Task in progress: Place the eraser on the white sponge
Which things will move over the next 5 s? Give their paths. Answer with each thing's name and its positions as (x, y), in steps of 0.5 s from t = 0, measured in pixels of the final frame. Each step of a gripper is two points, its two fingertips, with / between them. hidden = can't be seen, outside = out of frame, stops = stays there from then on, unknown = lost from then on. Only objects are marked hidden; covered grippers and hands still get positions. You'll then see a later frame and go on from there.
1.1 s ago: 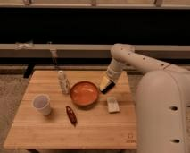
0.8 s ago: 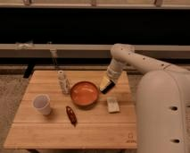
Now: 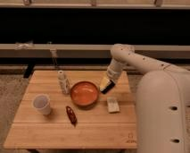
robot's right gripper: (101, 91)/(113, 84) (101, 91)/(113, 84) (101, 91)/(113, 84) (100, 89)/(114, 84) (100, 88)/(116, 84) (100, 87)/(117, 85) (101, 86)/(117, 85) (100, 86)/(116, 85) (99, 87)/(115, 86) (100, 88)/(116, 87) (104, 89)/(120, 88)

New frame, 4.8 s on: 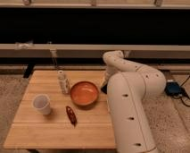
black eraser: (109, 87) (111, 87) (112, 86) (113, 85) (114, 85) (114, 86) (115, 90) (115, 95) (115, 98) (115, 102) (115, 103)
robot's right gripper: (102, 88)/(118, 88) (104, 88)/(120, 88) (106, 88)/(115, 88) (110, 88)/(111, 88) (112, 85)/(113, 85) (112, 88)/(113, 88) (113, 93)/(114, 93) (114, 98)/(115, 97) (109, 102)/(118, 100) (106, 105)/(121, 103) (107, 106)/(122, 103)

